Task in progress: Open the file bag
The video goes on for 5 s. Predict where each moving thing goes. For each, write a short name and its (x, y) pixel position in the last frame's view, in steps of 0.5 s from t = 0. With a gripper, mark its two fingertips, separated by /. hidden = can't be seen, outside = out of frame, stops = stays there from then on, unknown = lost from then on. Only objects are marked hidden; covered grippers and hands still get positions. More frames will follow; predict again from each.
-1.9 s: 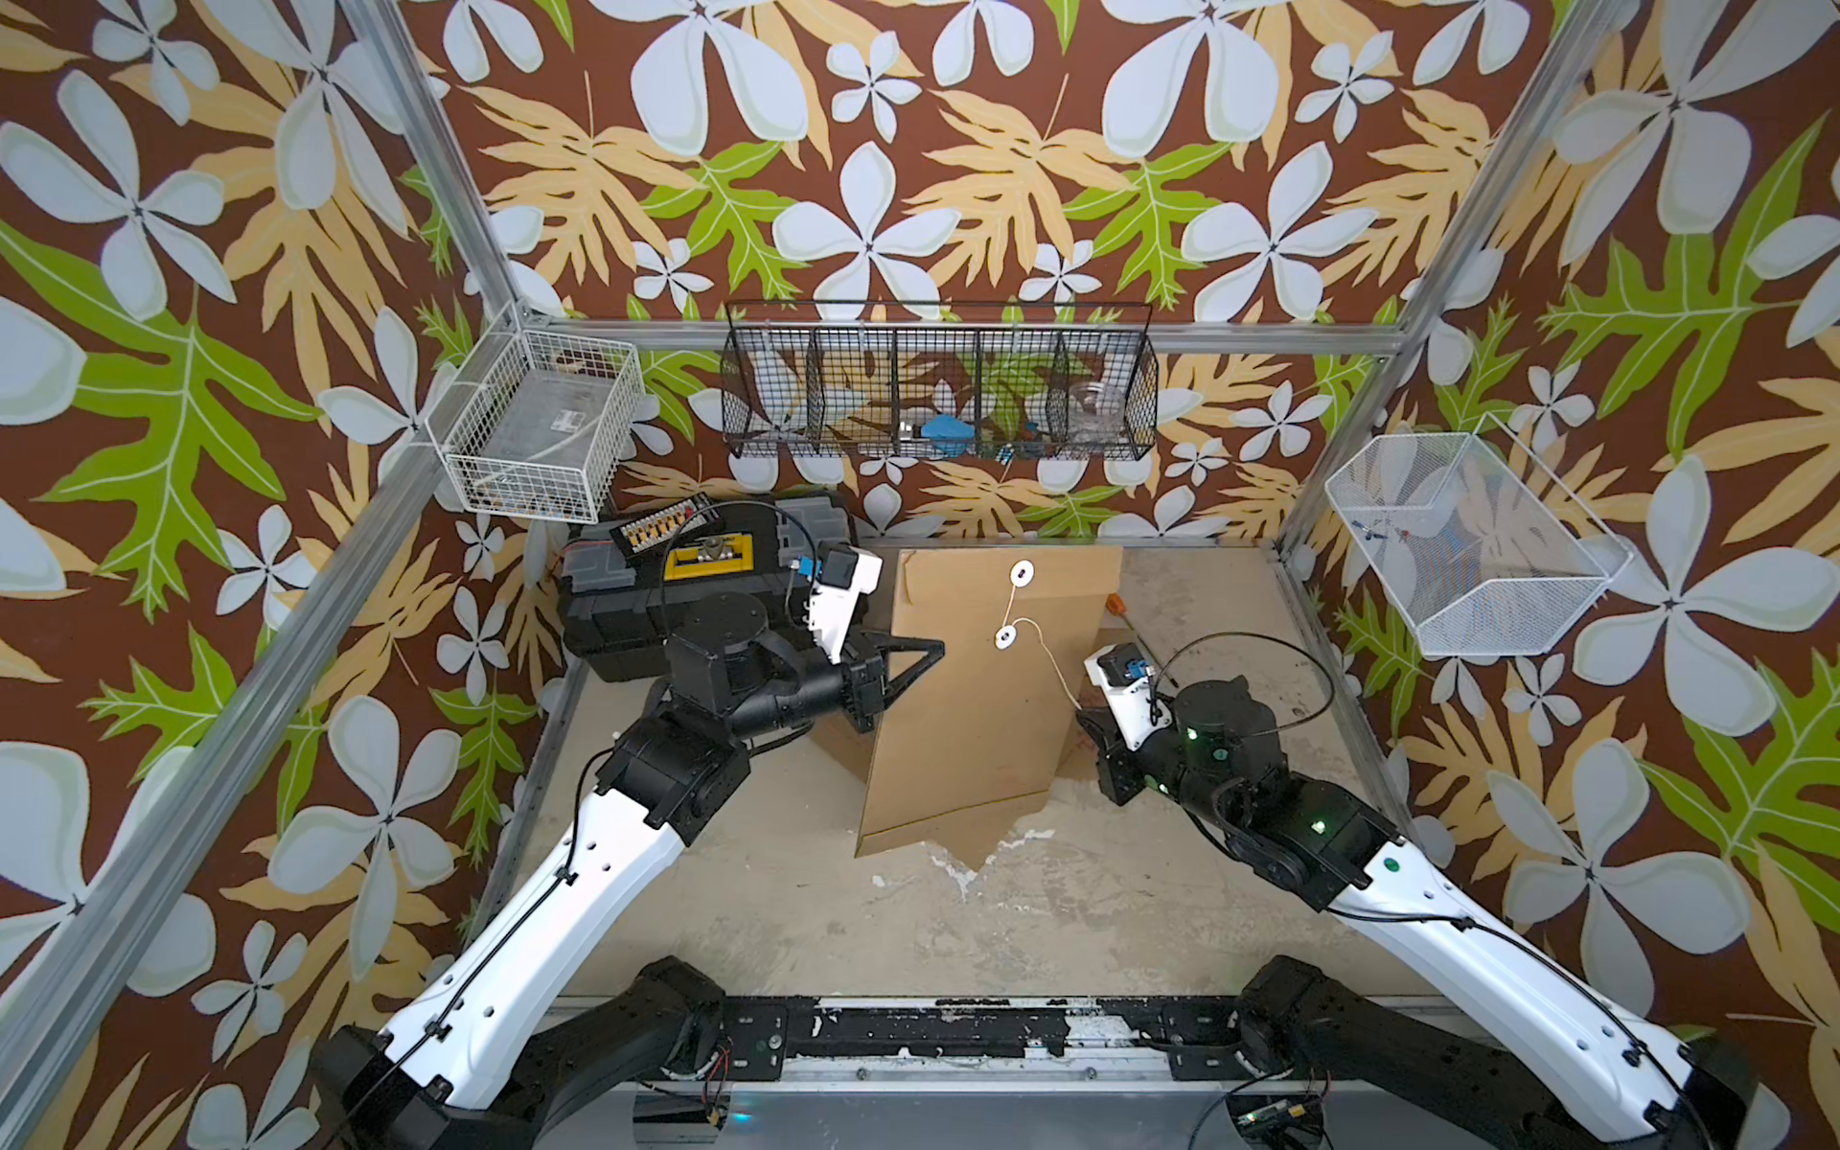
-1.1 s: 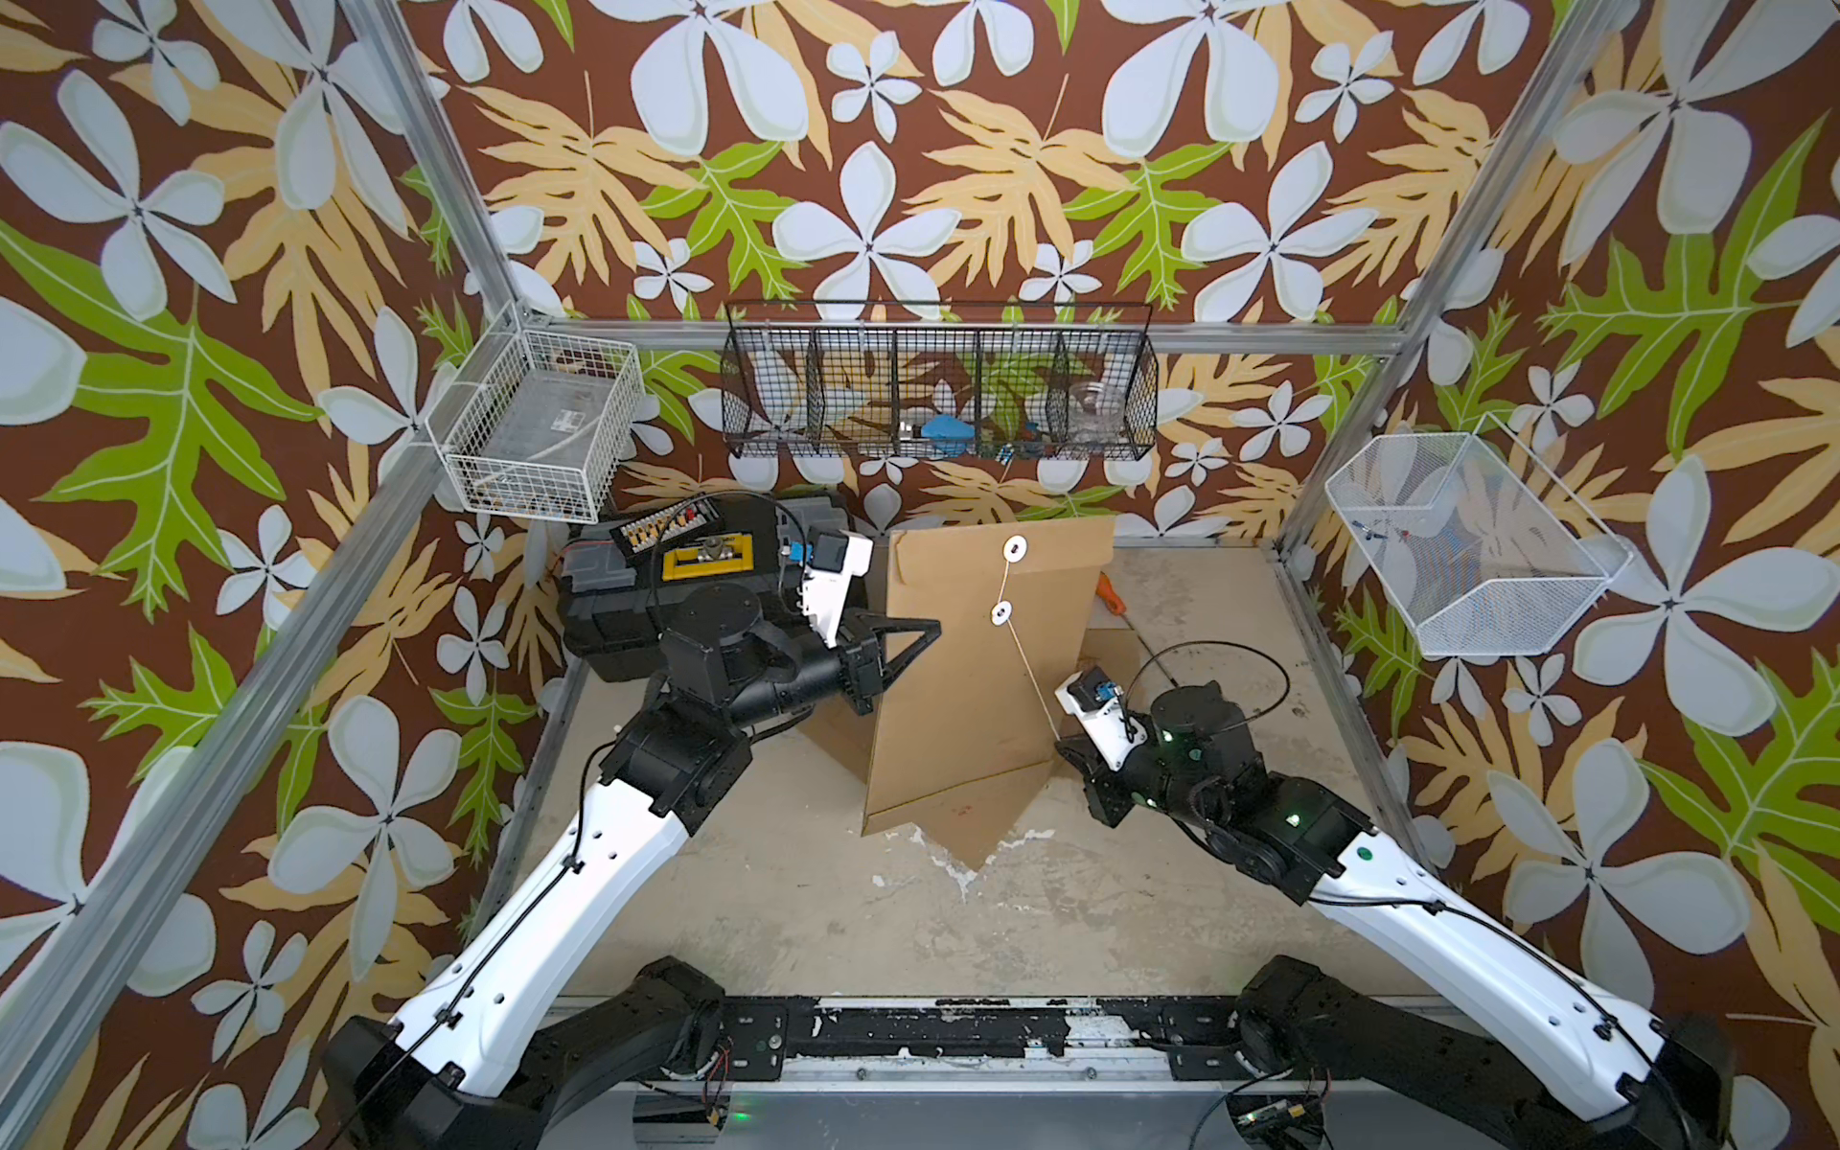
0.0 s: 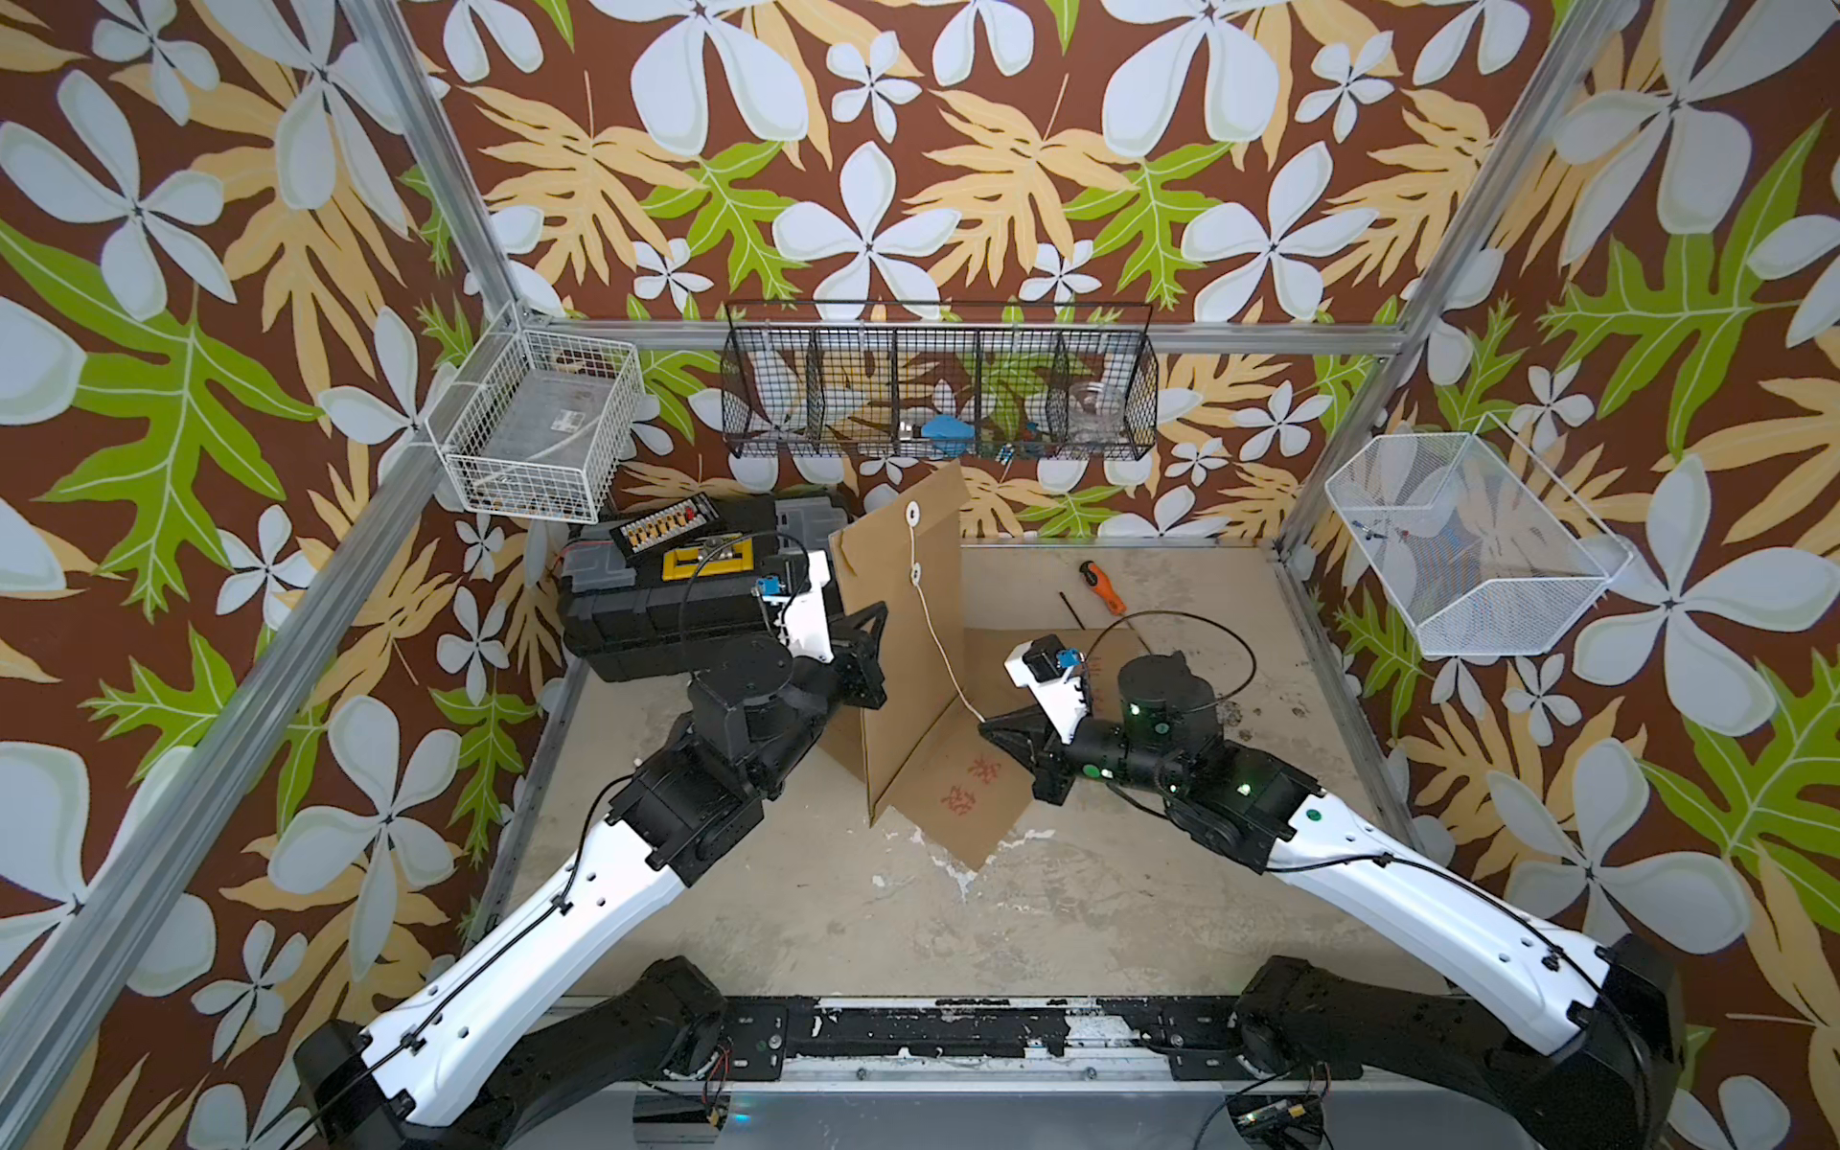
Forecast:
brown paper file bag: (903, 644) (894, 647) (893, 658) (911, 690) (928, 713) (945, 726) (963, 738) (977, 746) (978, 760) (965, 770) (952, 765)
robot's left gripper: (881, 608)/(884, 608) (871, 614)/(874, 614) (872, 624)/(876, 625) (896, 650)/(899, 652) (912, 673)/(915, 675) (928, 683)/(931, 685) (952, 707)/(954, 709) (972, 737)/(974, 740) (963, 747)/(965, 750) (934, 748)/(936, 751) (915, 739)/(917, 742)
robot's right gripper: (980, 730)/(981, 729) (948, 775)/(948, 773) (963, 753)/(963, 751) (1086, 654)/(1087, 653) (1151, 607)/(1153, 605) (1120, 626)/(1121, 624) (1070, 606)/(1071, 604) (1051, 555)/(1052, 554) (1119, 487)/(1121, 486) (1195, 486)/(1196, 486) (1218, 509)/(1220, 509)

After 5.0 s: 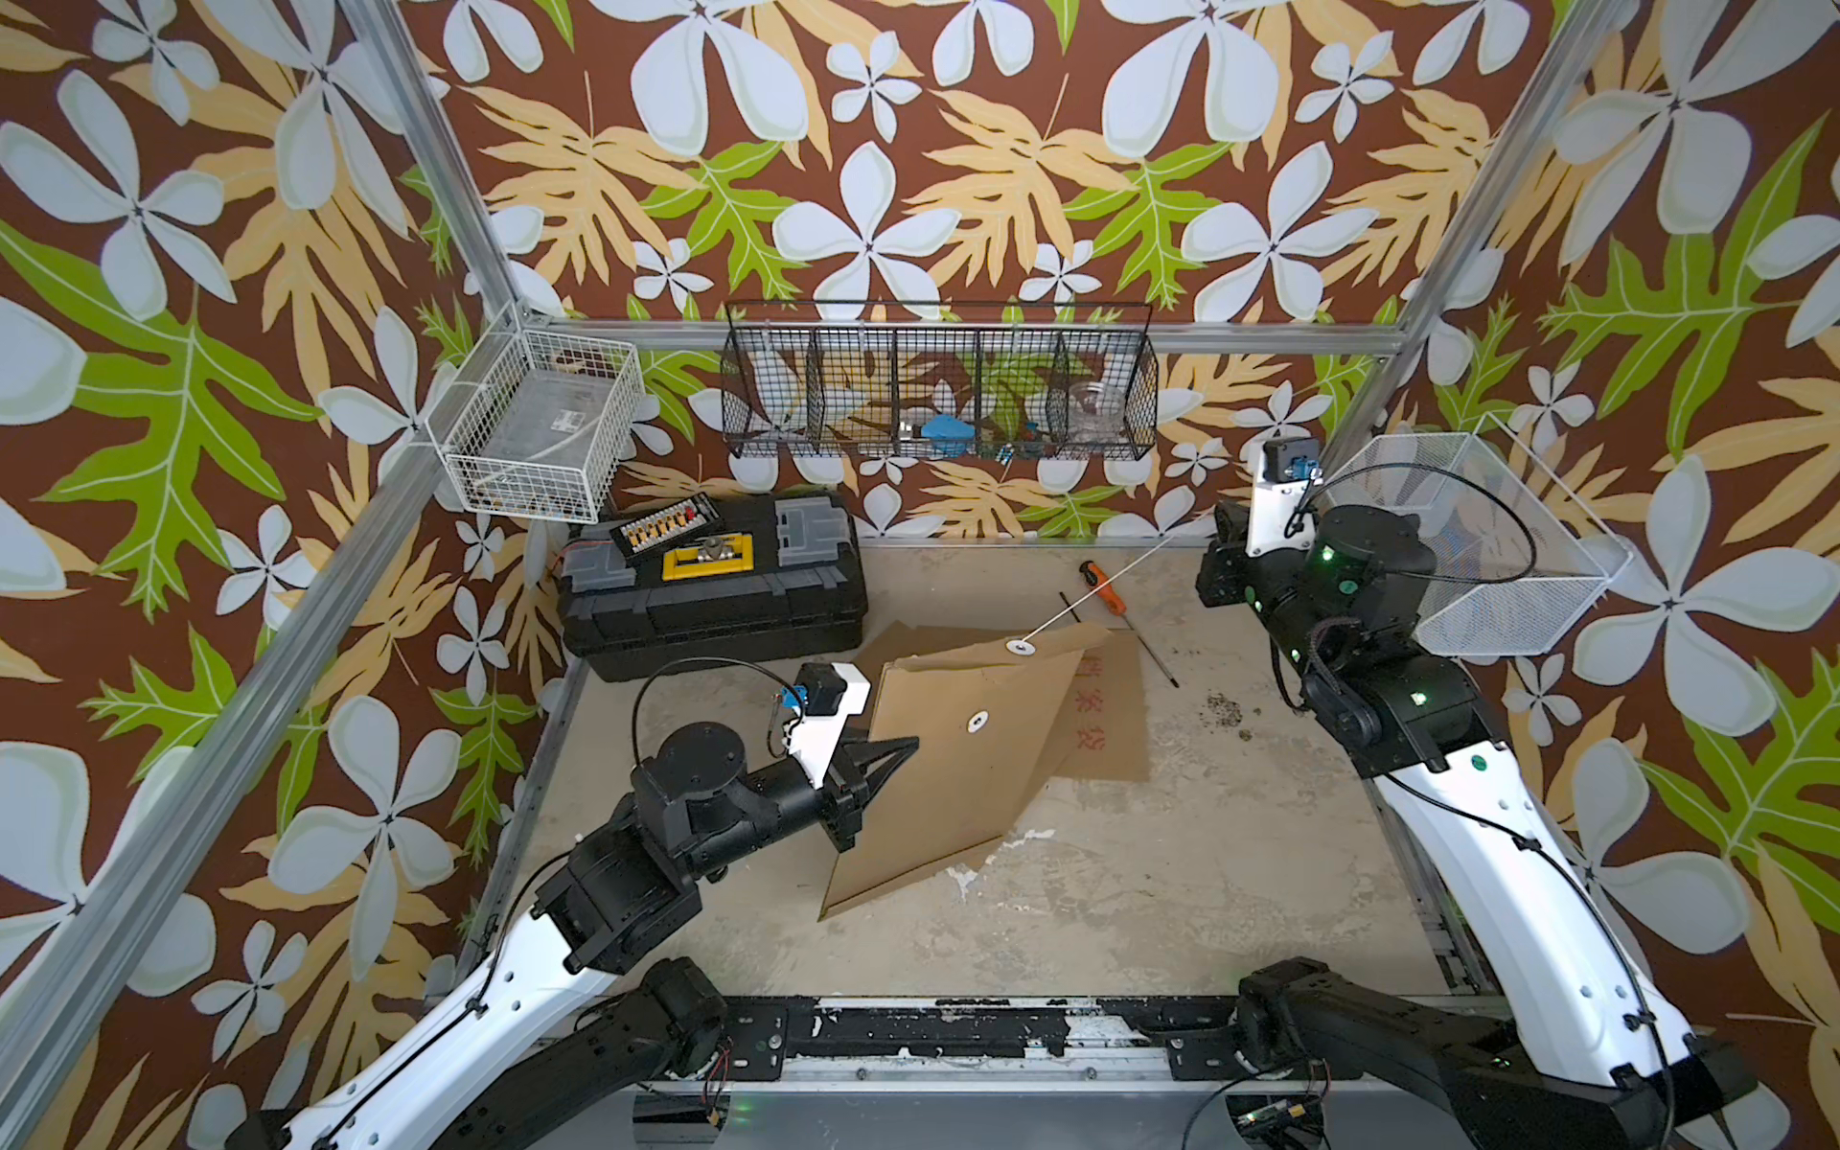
brown paper file bag: (952, 765) (960, 762) (969, 759) (969, 704) (975, 630) (998, 687) (998, 702) (998, 685) (1012, 661) (911, 747) (913, 789)
robot's left gripper: (915, 739)/(918, 742) (921, 736)/(923, 738) (924, 737)/(927, 740) (911, 675)/(913, 678) (912, 602)/(914, 605) (930, 652)/(930, 655) (931, 672)/(932, 675) (927, 671)/(928, 674) (825, 624)/(885, 657) (723, 638)/(800, 649) (785, 723)/(850, 724)
robot's right gripper: (1219, 508)/(1221, 507) (1177, 530)/(1179, 530) (1131, 554)/(1202, 538) (1140, 587)/(1202, 582) (1134, 606)/(1167, 556) (1120, 601)/(1128, 548) (1113, 600)/(1111, 577) (1111, 605)/(1111, 603) (1084, 615)/(1084, 614) (981, 666)/(981, 665) (947, 683)/(948, 682)

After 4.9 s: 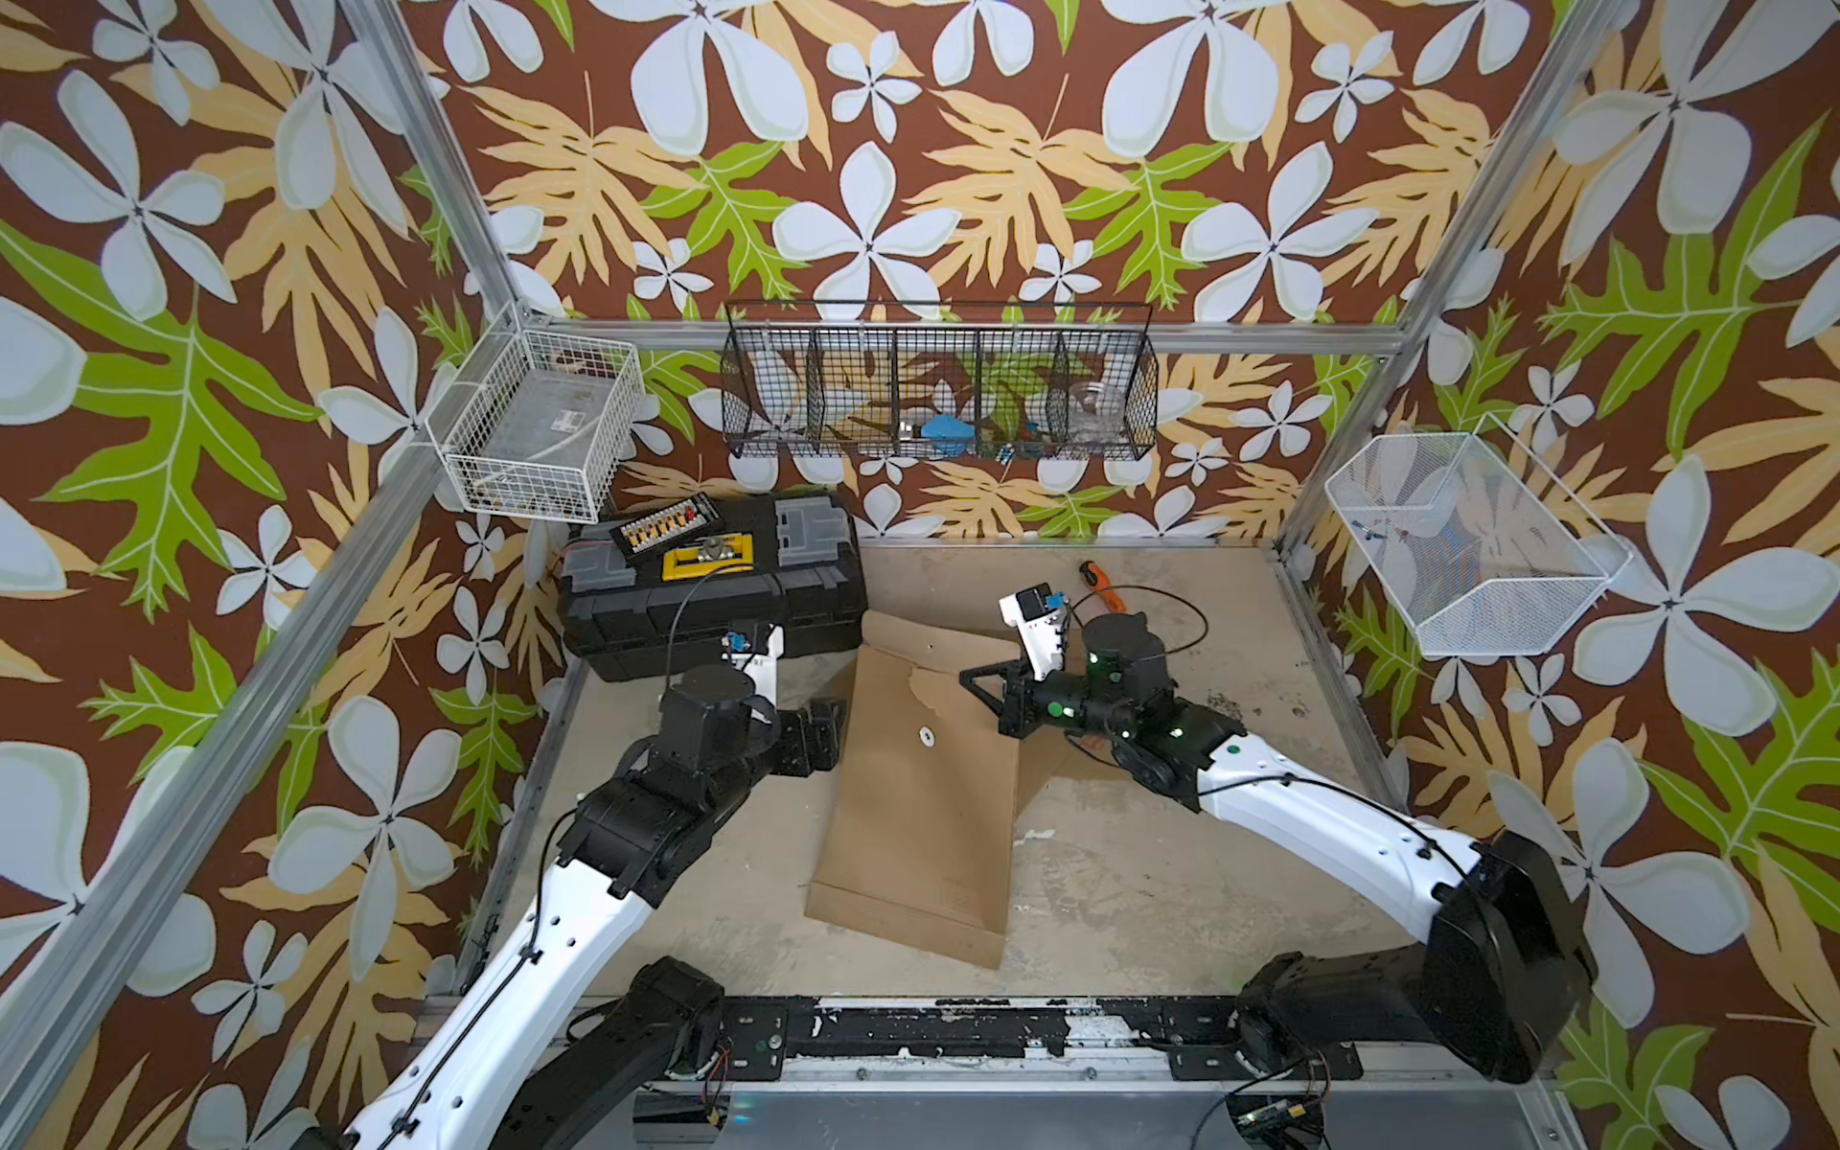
brown paper file bag: (926, 785) (861, 806) (816, 825) (799, 833) stops
robot's left gripper: (777, 701)/(845, 704) (787, 751)/(846, 742) (776, 760)/(836, 745) (770, 766)/(831, 748) (771, 769)/(830, 750) (820, 781)/(859, 768) (885, 755)/(918, 748) (913, 726)/(946, 724) (923, 723)/(957, 723) stops
robot's right gripper: (960, 678)/(961, 678) (903, 689)/(903, 689) (845, 693)/(846, 693) (830, 699)/(835, 698) (856, 659)/(886, 653) (969, 696)/(1003, 690) (1057, 754)/(1084, 764) (1055, 760)/(1077, 775) (1047, 758)/(1070, 776) (1041, 755)/(1061, 776) (1039, 730)/(1049, 744)

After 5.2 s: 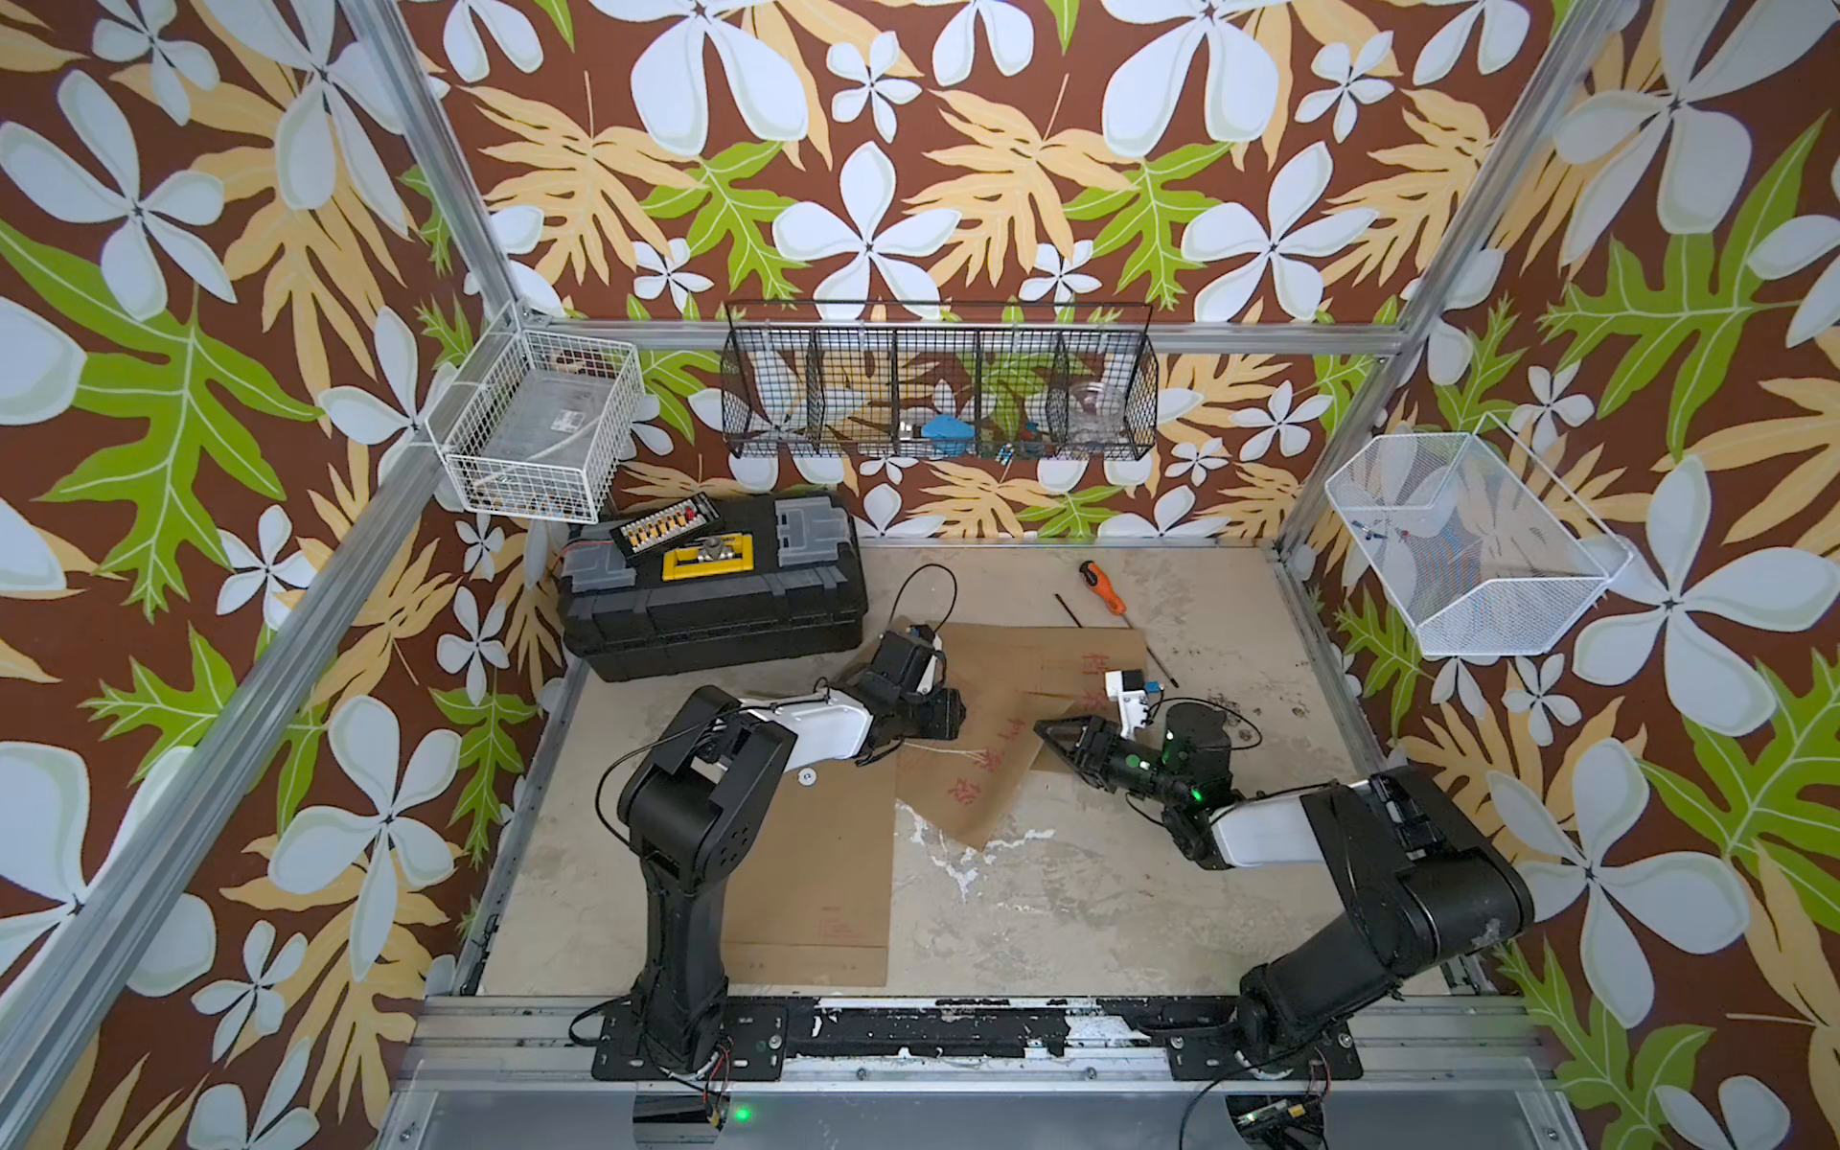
brown paper file bag: (949, 727) (955, 724) (1019, 701) (1084, 678) (1148, 644) (1164, 627) (1142, 627) (1124, 627) (1121, 630) (1093, 631) (1009, 635)
brown paper file bag: (1032, 699) (1035, 699) (1097, 713) (1159, 727) (1187, 747) stops
small black rod: (1067, 609) (1064, 609) hidden hidden (1052, 699) stops
robot's left gripper: (931, 718)/(966, 719) (934, 717)/(968, 719) (968, 704)/(1013, 704) (979, 621)/(1037, 625) (929, 579)/(994, 597) (863, 627)/(928, 690) (937, 654)/(982, 731) (988, 660)/(1029, 729) (1006, 666)/(1028, 698) (1015, 678)/(1019, 683) (986, 659)/(989, 661)
robot's right gripper: (1037, 727)/(1046, 739) (1036, 745)/(1043, 752) (1087, 734)/(1088, 734) (1153, 696)/(1154, 697) (1185, 644)/(1186, 644) (1202, 602)/(1203, 603) (1193, 581)/(1193, 582) (1176, 589)/(1175, 590) (1174, 594)/(1173, 595) (1178, 591)/(1172, 603) (1222, 601)/(1258, 622)

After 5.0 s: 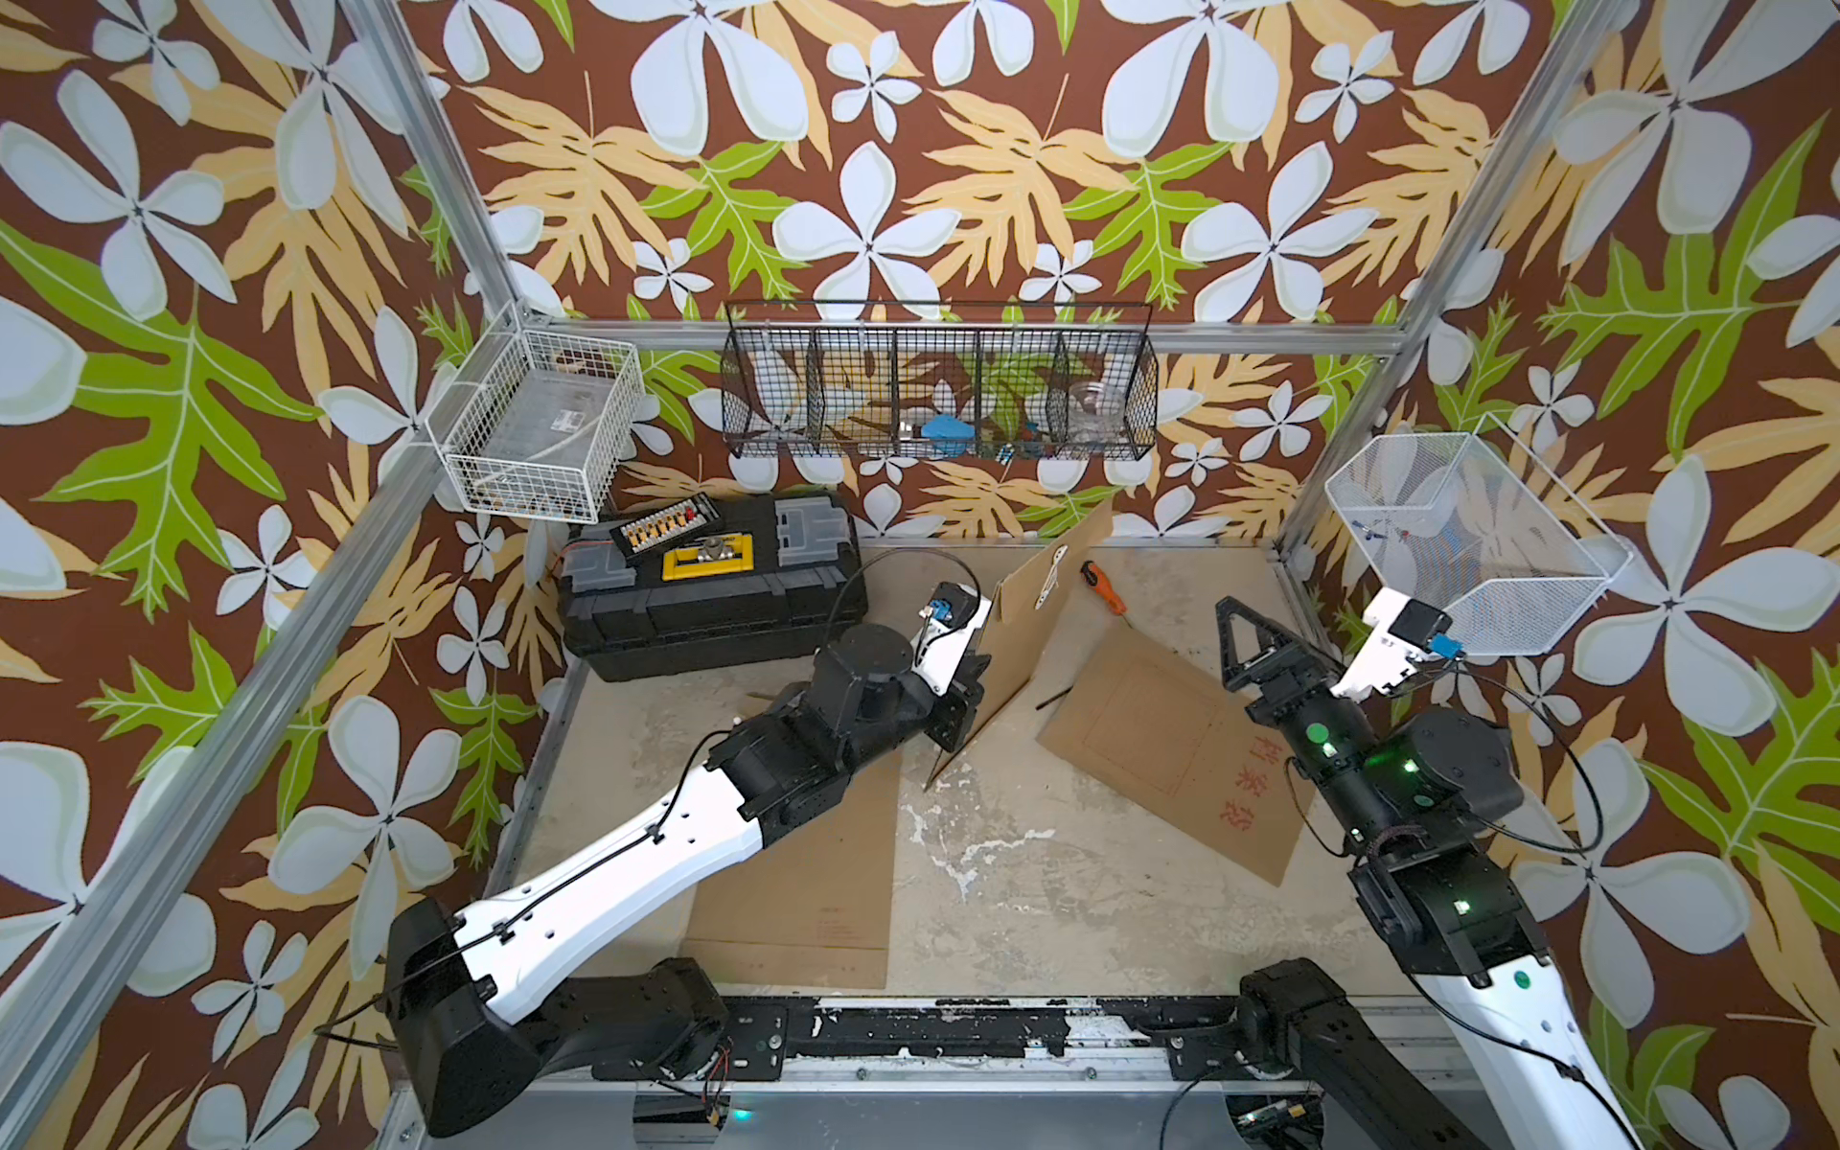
brown paper file bag: (1009, 635) (986, 667) (983, 661) (1006, 658) (1026, 693) (1034, 689) (1041, 684) (1029, 693) (1018, 701) (1009, 701) (943, 670)
robot's left gripper: (986, 659)/(989, 661) (983, 681)/(986, 683) (945, 663)/(948, 665) (932, 678)/(934, 681) (927, 717)/(929, 721) (918, 697)/(921, 701) (928, 643)/(942, 675) (938, 654)/(940, 669) (939, 655)/(941, 664) (932, 658)/(934, 662) (914, 630)/(916, 632)
robot's right gripper: (1222, 601)/(1258, 622) (1138, 643)/(1194, 650) (1100, 666)/(1132, 657) (1104, 657)/(1119, 618) (1111, 665)/(1116, 605) (1102, 664)/(1102, 662) (1122, 673)/(1121, 671) (1116, 671)/(1115, 669) (1103, 678)/(1103, 676) (1111, 672)/(1111, 635) (1107, 636)/(1131, 609)

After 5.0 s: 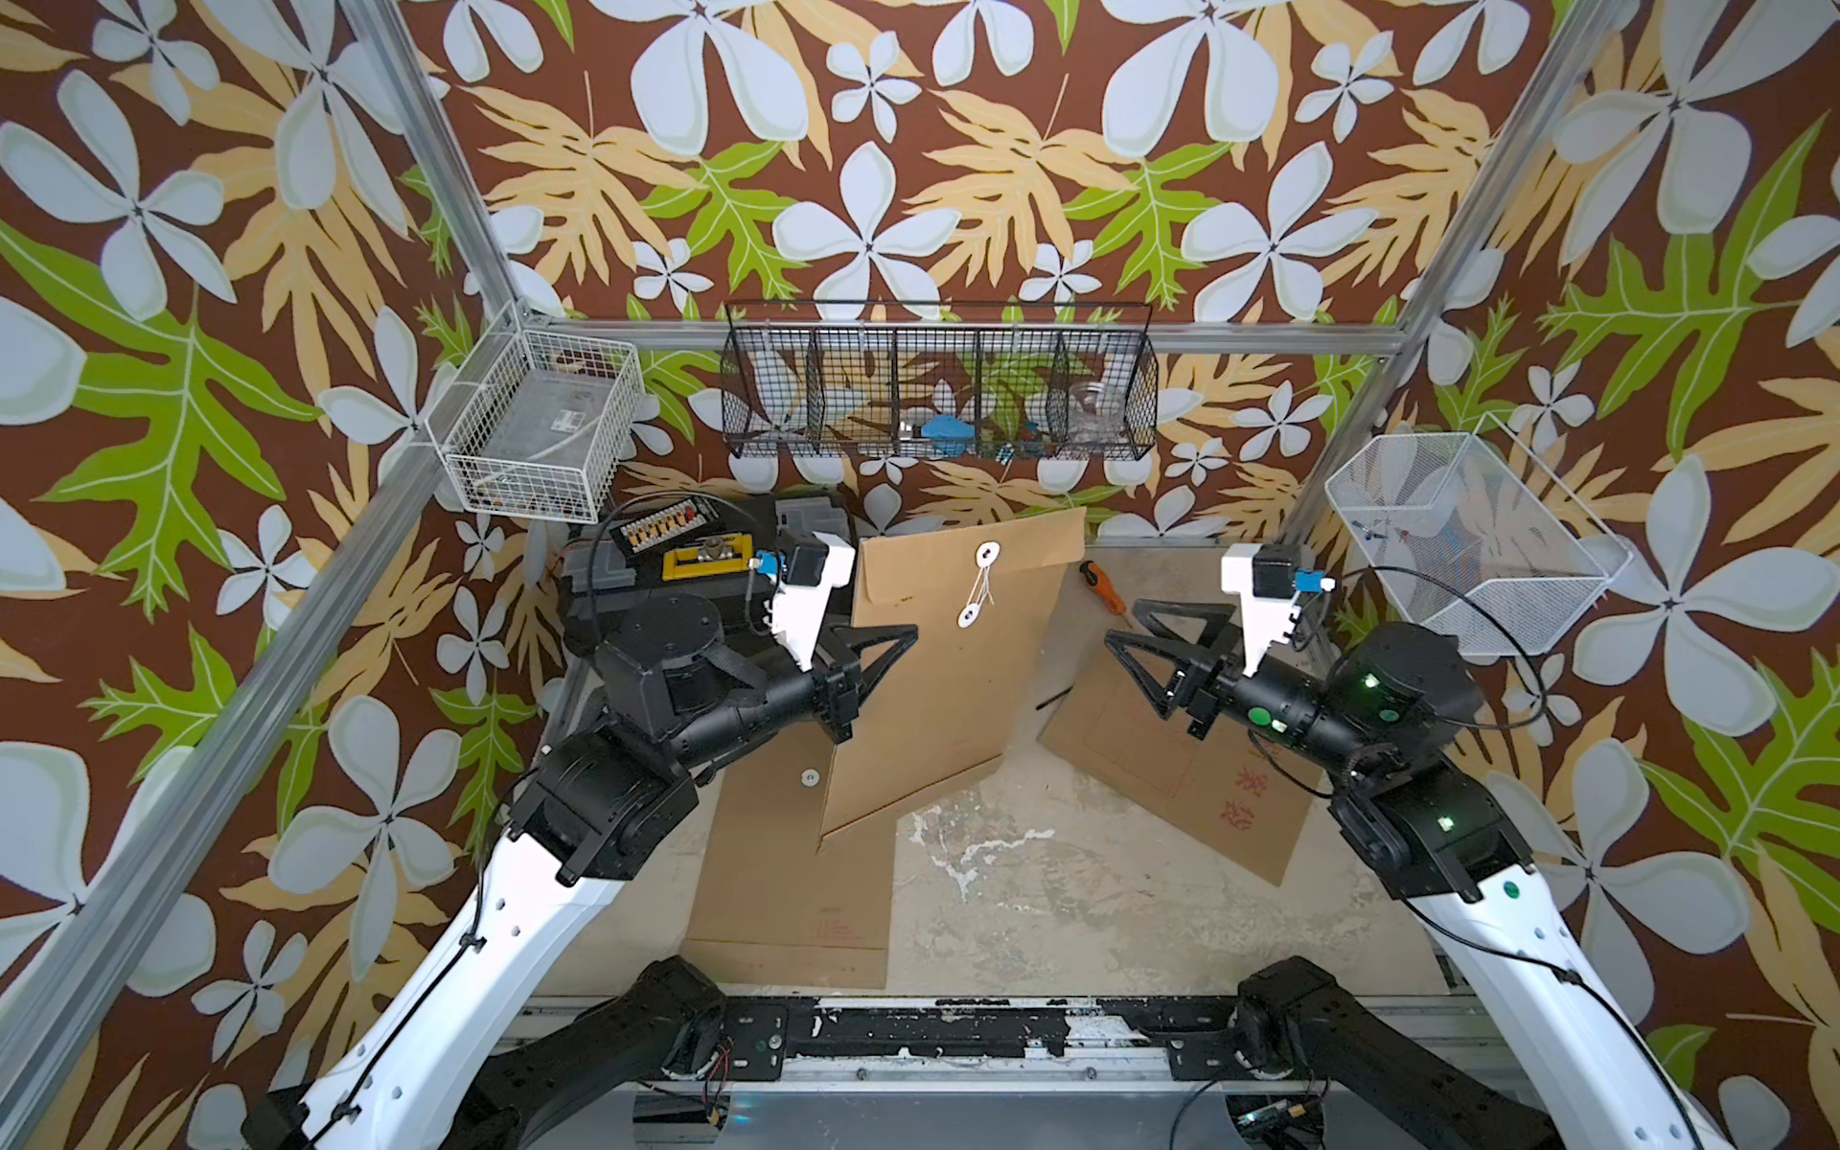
brown paper file bag: (943, 670) (940, 692) (950, 700) (955, 708) (954, 710) (926, 695) (905, 666) (904, 645) (912, 652) stops
robot's left gripper: (914, 630)/(916, 632) (928, 643)/(930, 646) (947, 658)/(950, 660) (959, 670)/(961, 672) (954, 671)/(957, 674) (932, 663)/(935, 665) (915, 611)/(919, 614) (921, 611)/(924, 614) (931, 616)/(934, 620) stops
robot's right gripper: (1107, 636)/(1131, 609) (1031, 660)/(1049, 634) (1012, 654)/(1027, 634) (1012, 653)/(1019, 643) (1020, 649)/(1020, 648) (1028, 661)/(1028, 661) (1026, 666)/(1044, 642) (1010, 627)/(1023, 601) (989, 619)/(996, 598) (989, 611)/(990, 609) (995, 627)/(996, 625)

